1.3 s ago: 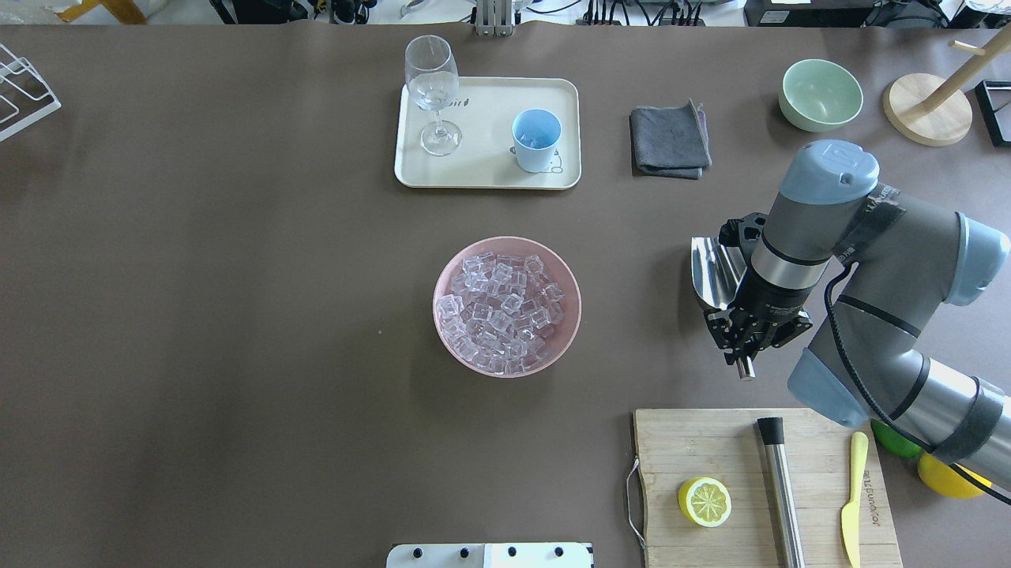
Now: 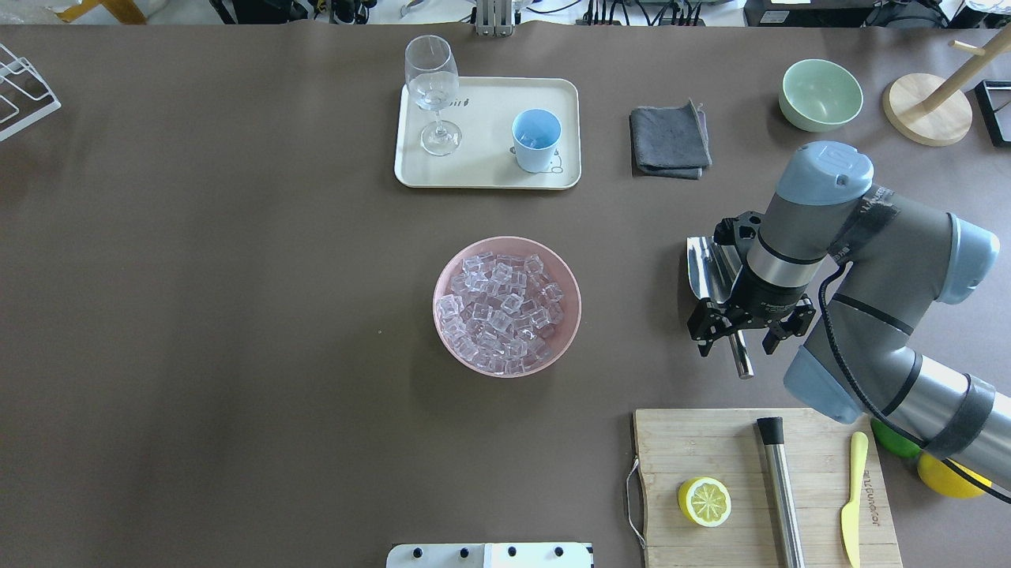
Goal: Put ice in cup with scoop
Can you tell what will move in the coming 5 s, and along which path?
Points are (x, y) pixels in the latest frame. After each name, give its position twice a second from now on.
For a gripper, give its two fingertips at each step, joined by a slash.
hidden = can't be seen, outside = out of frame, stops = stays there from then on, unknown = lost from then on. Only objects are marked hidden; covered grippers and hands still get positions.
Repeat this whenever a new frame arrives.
robot's right gripper: (702, 353)/(761, 350) (700, 347)/(759, 344) (720, 299)/(782, 294) (806, 268)/(868, 252) (945, 270)/(1008, 248) outside outside stops

